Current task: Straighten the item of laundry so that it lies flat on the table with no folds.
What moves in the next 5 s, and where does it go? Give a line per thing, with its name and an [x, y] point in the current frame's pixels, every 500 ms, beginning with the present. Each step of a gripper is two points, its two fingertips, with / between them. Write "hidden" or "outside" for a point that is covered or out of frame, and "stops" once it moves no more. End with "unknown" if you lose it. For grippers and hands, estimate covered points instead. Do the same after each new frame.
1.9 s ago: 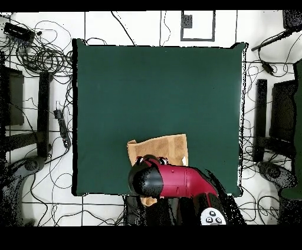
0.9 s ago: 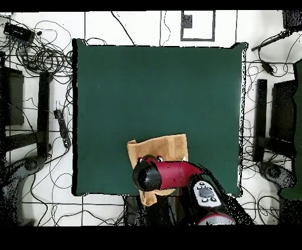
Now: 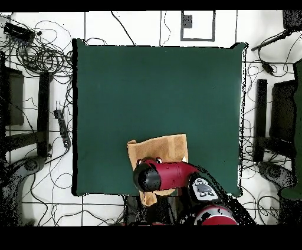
gripper: [146, 160]/[155, 159] [149, 156]/[158, 155] [150, 157]/[159, 156] [150, 161]/[159, 161] [149, 163]/[158, 162] [149, 163]/[158, 162] [150, 161]/[159, 160] [152, 157]/[161, 156] [152, 157]/[161, 157] [153, 162]/[161, 161] [154, 164]/[162, 163]

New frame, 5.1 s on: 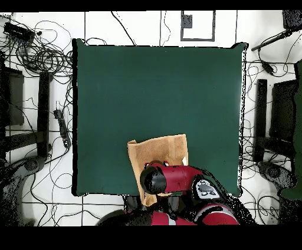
gripper: [154, 164]/[163, 163] [155, 163]/[164, 162] [156, 161]/[165, 161] [157, 161]/[165, 161] [155, 168]/[164, 167] [152, 178]/[161, 177] [151, 182]/[160, 181] [152, 186]/[160, 185] [152, 186]/[160, 185] [154, 189]/[162, 188] [159, 208]/[168, 207]

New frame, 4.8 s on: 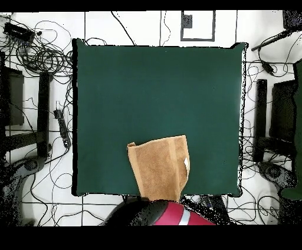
gripper: [157, 208]/[166, 207] [159, 207]/[169, 207] [158, 206]/[167, 205] [159, 207]/[167, 206] [157, 205]/[166, 204] [157, 200]/[167, 200] [160, 194]/[169, 194] [160, 184]/[170, 184] [162, 176]/[171, 176] [164, 171]/[173, 171] [164, 166]/[173, 166]

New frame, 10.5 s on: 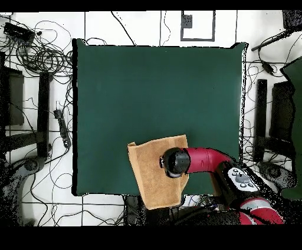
gripper: [166, 161]/[174, 161] [166, 162]/[174, 161] [166, 162]/[174, 161] [170, 160]/[179, 160] [181, 159]/[190, 159] [187, 156]/[196, 156] [186, 155]/[195, 154] [182, 149]/[191, 148] [181, 145]/[189, 144] stops

